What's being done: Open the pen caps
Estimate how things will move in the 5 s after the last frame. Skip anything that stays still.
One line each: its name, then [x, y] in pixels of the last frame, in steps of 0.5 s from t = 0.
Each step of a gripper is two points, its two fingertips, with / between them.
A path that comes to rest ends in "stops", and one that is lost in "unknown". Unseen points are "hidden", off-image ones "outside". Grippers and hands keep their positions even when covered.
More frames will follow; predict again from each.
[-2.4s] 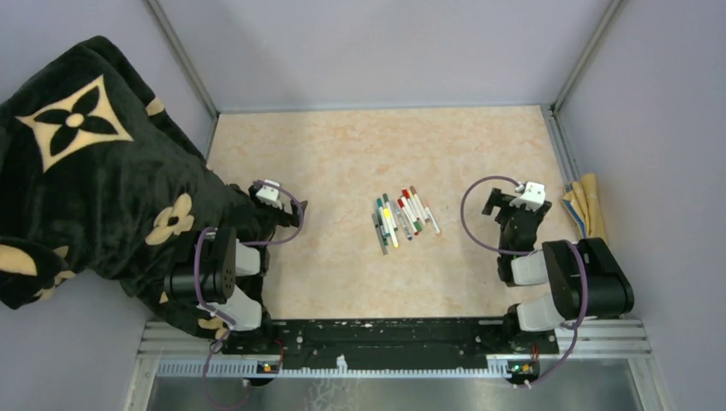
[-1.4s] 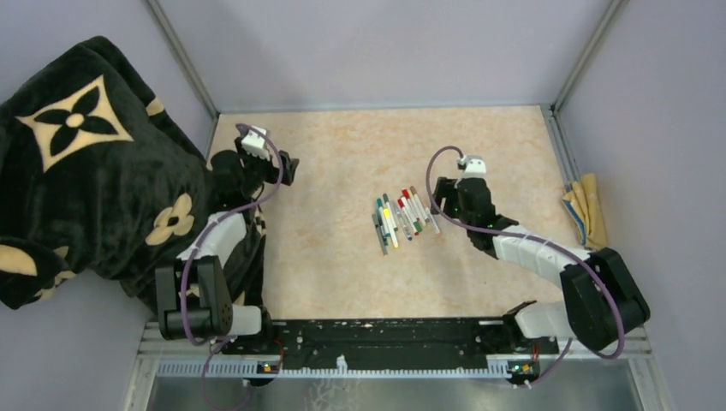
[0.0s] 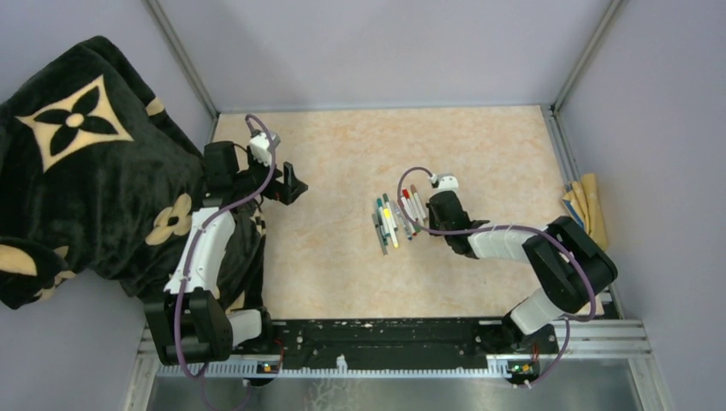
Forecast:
white pen with peach tip: hidden hidden [369, 217] [365, 229] [361, 235] [359, 235] [359, 234] [359, 234] [360, 234] [361, 232] [371, 231]
robot's left gripper: [282, 173]/[306, 186] [292, 175]/[312, 192] [320, 194]/[329, 221] [336, 200]/[337, 232] [342, 218]/[339, 241] [340, 231]/[340, 233] [341, 228]/[341, 230] [342, 217]/[338, 241] [338, 230]/[336, 239] [339, 230]/[338, 233] [342, 225]/[342, 228]
robot's right gripper: [433, 220]/[433, 220] [425, 205]/[425, 205] [383, 214]/[383, 214] [363, 231]/[363, 231] [357, 233]/[357, 233] [355, 235]/[356, 235] [344, 232]/[345, 231] [346, 234]/[346, 234] [346, 234]/[346, 234] [345, 232]/[345, 232] [353, 228]/[353, 228]

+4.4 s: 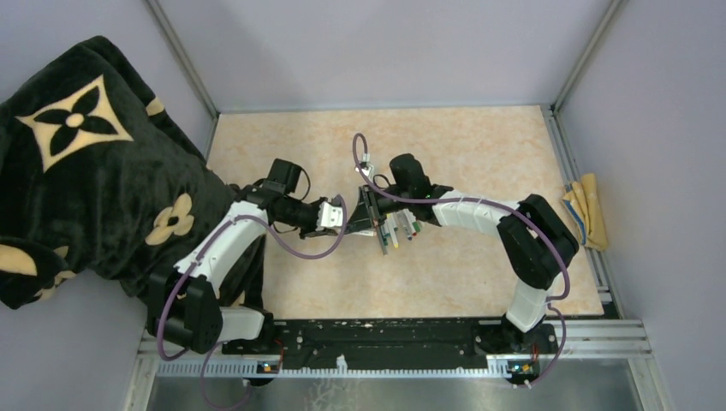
white pen with peach tip: [360, 233] [369, 231] [394, 216] hidden hidden hidden [451, 218] stops
white pen with brown tip: hidden [420, 204] hidden [420, 204] [420, 204] [420, 204] [420, 204] [420, 204] [420, 204] [420, 204] [404, 193]
brown pen cap: hidden hidden hidden [413, 190] [413, 190] [413, 190] [413, 190] [413, 189] [414, 189] [415, 189] [395, 180]
robot's left gripper: [339, 227]/[338, 234] [340, 228]/[339, 231] [318, 213]/[318, 216] [329, 224]/[330, 227] [333, 224]/[335, 229] [331, 209]/[338, 234] [324, 182]/[335, 207] [298, 168]/[316, 187] [299, 166]/[316, 186] [305, 169]/[320, 188] [319, 183]/[326, 207]
robot's right gripper: [344, 232]/[344, 232] [350, 230]/[350, 230] [379, 224]/[380, 224] [438, 199]/[439, 199] [455, 202]/[455, 202] [453, 208]/[455, 208] [449, 203]/[456, 204] [418, 185]/[425, 185] [418, 201]/[421, 201] [418, 203]/[420, 203] [408, 193]/[408, 193]

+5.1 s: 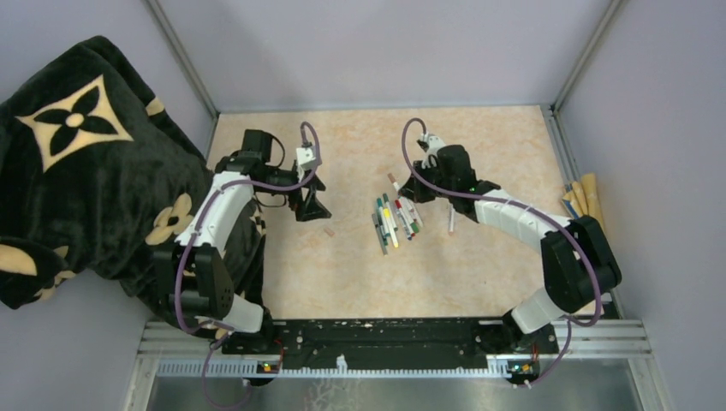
white pen with brown tip: [400, 191] [379, 216] [363, 235] [362, 234] [363, 233] [365, 232] [376, 231] [390, 237] [417, 222] [439, 215] [444, 221]
brown pen cap: [391, 178] hidden hidden hidden hidden hidden hidden hidden hidden [345, 226] [345, 226]
robot's left gripper: [324, 187]/[330, 213] [346, 206]/[342, 239] [347, 227]/[343, 247] [347, 230]/[346, 235] [346, 225]/[344, 236] [343, 227]/[342, 231] [346, 225]/[345, 228] [333, 209]/[333, 212] [330, 216]/[330, 219] [333, 215]/[334, 223] [333, 214]/[334, 225]
robot's right gripper: [402, 192]/[402, 192] [366, 228]/[366, 228] [357, 232]/[357, 232] [353, 236]/[355, 235] [350, 234]/[350, 234] [350, 234]/[351, 234] [357, 234]/[358, 234] [381, 238]/[382, 238] [407, 214]/[408, 214] [435, 209]/[436, 209] [439, 213]/[442, 213]

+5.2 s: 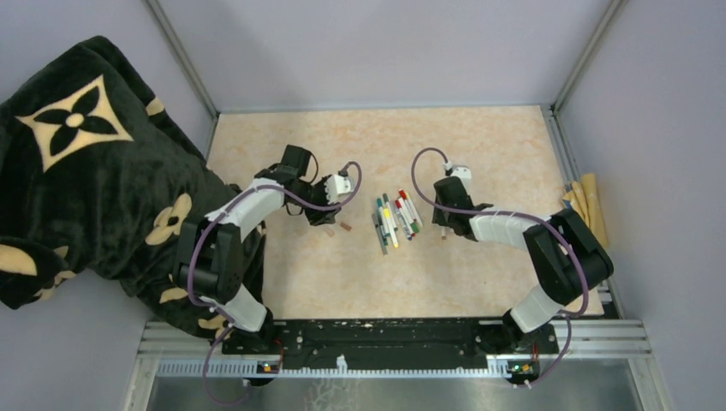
white pen with pale yellow tip: [415, 212] [415, 212] [415, 212] [415, 212] [415, 212] [388, 225] [370, 237] [365, 239] [364, 234] [366, 233] [383, 232]
pale yellow pen cap: [422, 224] [422, 224] [422, 224] [420, 225] [419, 225] [379, 219] [356, 227] hidden hidden hidden hidden
robot's left gripper: [331, 205]/[334, 222] [294, 157]/[311, 181] [286, 159]/[306, 183] [290, 164]/[309, 188] [296, 169]/[313, 192] [322, 187]/[328, 217] [343, 205]/[339, 239] [344, 228]/[341, 242] [343, 231]/[342, 234] [340, 227]/[339, 231] [331, 211]/[331, 214]
robot's right gripper: [438, 214]/[445, 215] [427, 197]/[434, 197] [414, 207]/[415, 207] [411, 211]/[415, 210] [415, 210]/[415, 210] [389, 213]/[389, 213] [363, 240]/[363, 240] [358, 240]/[358, 240] [350, 240]/[353, 240] [353, 238]/[353, 238] [375, 236]/[375, 236]

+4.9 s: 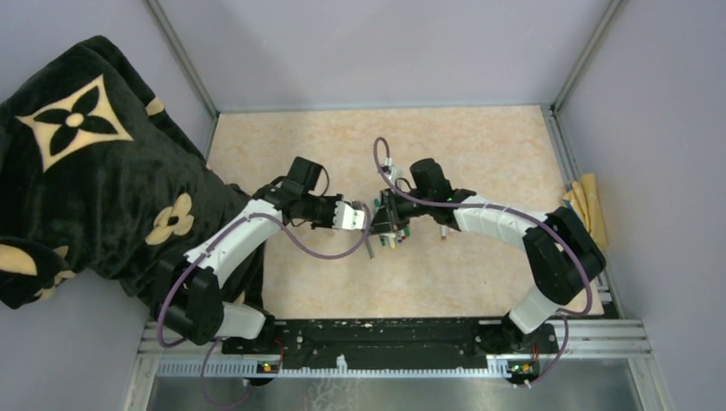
white pen with pale yellow tip: [380, 233] [407, 224] hidden hidden [433, 227] [431, 227] [433, 227] [436, 227] hidden hidden [446, 221]
robot's left gripper: [345, 217]/[345, 220] [315, 205]/[315, 208] [320, 215]/[321, 218] [321, 219]/[324, 230] [314, 191]/[321, 212] [312, 187]/[319, 210] [309, 186]/[317, 209] [309, 186]/[317, 208] [309, 187]/[317, 209] [285, 174]/[298, 194] [275, 175]/[291, 195]
robot's right gripper: [367, 232]/[367, 232] [393, 232]/[394, 232] [430, 214]/[431, 214] [434, 215]/[435, 215] [432, 218]/[436, 218] [432, 215]/[435, 216] [420, 224]/[421, 224] [438, 229]/[438, 229] [440, 227]/[442, 228] [374, 230]/[385, 228] [361, 242]/[368, 240]

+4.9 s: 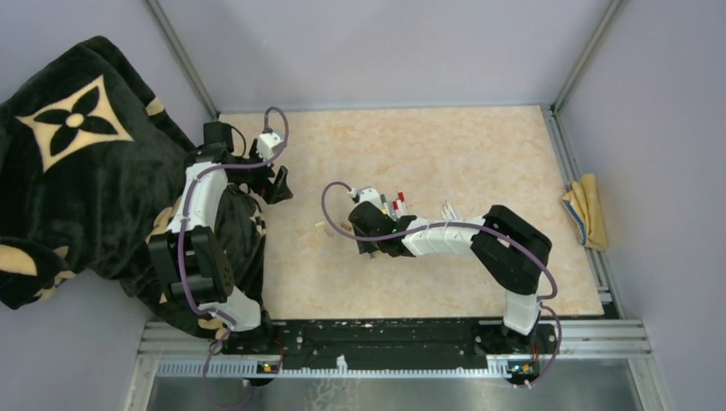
slim grey-green pen: [365, 237] [365, 237] [361, 236] [359, 245] [355, 250] hidden hidden [392, 242] hidden hidden [437, 229]
robot's left gripper: [275, 175]/[291, 195] [280, 178]/[295, 199] [319, 207]/[321, 236] [338, 217]/[331, 249] [341, 234]/[336, 249] [342, 235]/[342, 237] [341, 229]/[340, 232] [324, 212]/[324, 214] [328, 216]/[328, 219] [332, 223]/[332, 225] [331, 217]/[333, 230]
robot's right gripper: [360, 242]/[368, 239] [365, 239]/[365, 239] [362, 224]/[362, 224] [358, 245]/[358, 245] [353, 248]/[353, 248] [350, 247]/[353, 246] [351, 243]/[352, 243] [375, 247]/[376, 247] [409, 227]/[409, 227] [433, 226]/[434, 226] [435, 223]/[439, 223]

